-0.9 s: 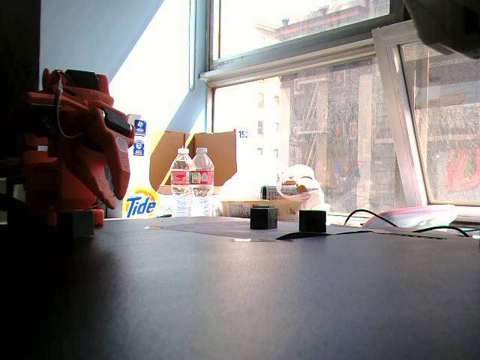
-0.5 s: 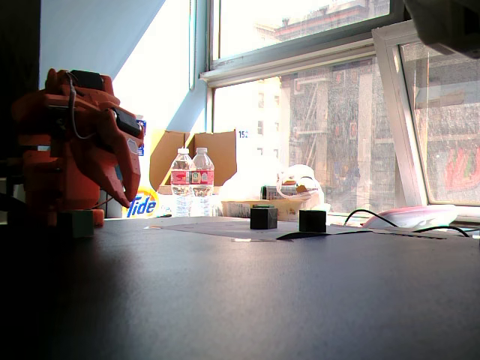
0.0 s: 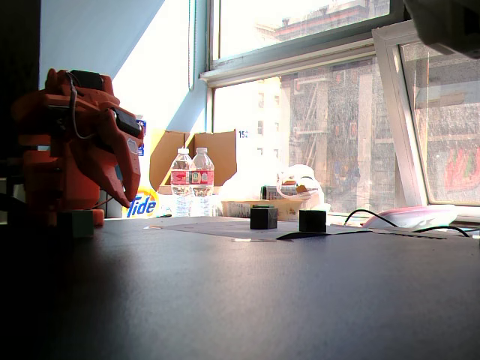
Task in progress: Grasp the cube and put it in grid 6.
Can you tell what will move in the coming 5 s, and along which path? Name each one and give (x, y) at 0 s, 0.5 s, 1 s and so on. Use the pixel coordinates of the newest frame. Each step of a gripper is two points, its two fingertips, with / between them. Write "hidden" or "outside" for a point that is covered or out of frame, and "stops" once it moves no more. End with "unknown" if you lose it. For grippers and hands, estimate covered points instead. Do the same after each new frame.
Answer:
dark green cube: (75, 224) (75, 224) (75, 224) (75, 224) (75, 224) (75, 224) (75, 224) (75, 224) (81, 212) (155, 170) (205, 190)
orange robot gripper: (127, 207)/(131, 200) (127, 207)/(131, 200) (127, 207)/(131, 200) (130, 205)/(134, 198) (119, 172)/(123, 166) (66, 156)/(97, 146) (48, 202)/(88, 195) (50, 226)/(84, 221) (66, 217)/(89, 214) (141, 177)/(168, 168) (194, 199)/(221, 193)

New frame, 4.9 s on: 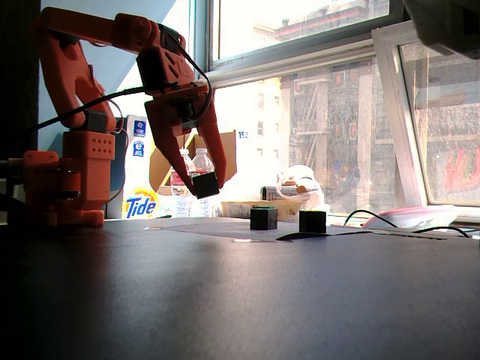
dark green cube: (205, 185) (205, 211) (215, 218) (221, 223) stops
orange robot gripper: (194, 194)/(221, 187) (195, 219)/(221, 215) (203, 213)/(238, 206) (192, 179)/(231, 165) (152, 135)/(181, 114) (117, 192)/(124, 180) (112, 203)/(127, 185) (110, 208)/(127, 189) stops

